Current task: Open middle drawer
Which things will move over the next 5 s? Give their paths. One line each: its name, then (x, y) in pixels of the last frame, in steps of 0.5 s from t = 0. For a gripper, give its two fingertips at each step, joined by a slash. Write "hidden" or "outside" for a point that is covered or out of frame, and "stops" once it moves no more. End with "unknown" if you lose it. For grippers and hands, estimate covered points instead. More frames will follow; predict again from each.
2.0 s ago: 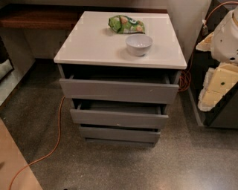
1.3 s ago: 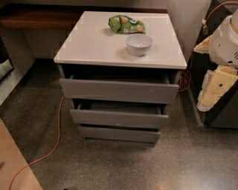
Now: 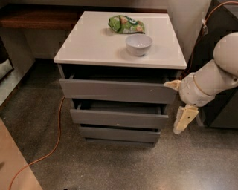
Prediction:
robot gripper: (164, 85)/(176, 132) (156, 92)/(164, 137) (153, 97)/(164, 140) (150, 103)/(162, 143) (145, 108)/(158, 143) (140, 109)/(152, 142) (134, 111)/(147, 142) (133, 111)/(145, 142) (131, 111)/(142, 141) (131, 108)/(140, 138) (129, 109)/(135, 132)

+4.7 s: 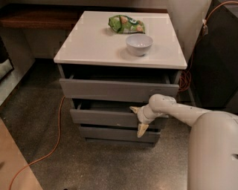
grey drawer: (119, 113) (119, 113) (119, 115) (119, 118) (119, 120) stops
robot gripper: (130, 107)/(139, 137) (128, 110)/(133, 130) (128, 113)/(130, 124) (129, 119)/(131, 128) (129, 122)/(132, 131) (129, 124)/(132, 133) (129, 125)/(132, 133) (129, 123)/(133, 135) (129, 118)/(137, 139) (128, 113)/(141, 143) (128, 113)/(139, 139)

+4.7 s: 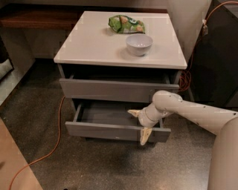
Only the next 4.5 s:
grey drawer: (118, 121) (118, 121) (118, 121) (118, 121) (118, 121) (118, 121) (118, 122) (118, 123) (117, 126) (117, 128)
robot gripper: (128, 111)/(142, 144) (128, 114)/(138, 136) (129, 117)/(134, 127) (129, 119)/(131, 121) (128, 120)/(129, 123) (127, 122)/(129, 125) (129, 124)/(130, 126) (130, 127)/(131, 130) (130, 133)/(132, 136) (130, 137)/(132, 140)

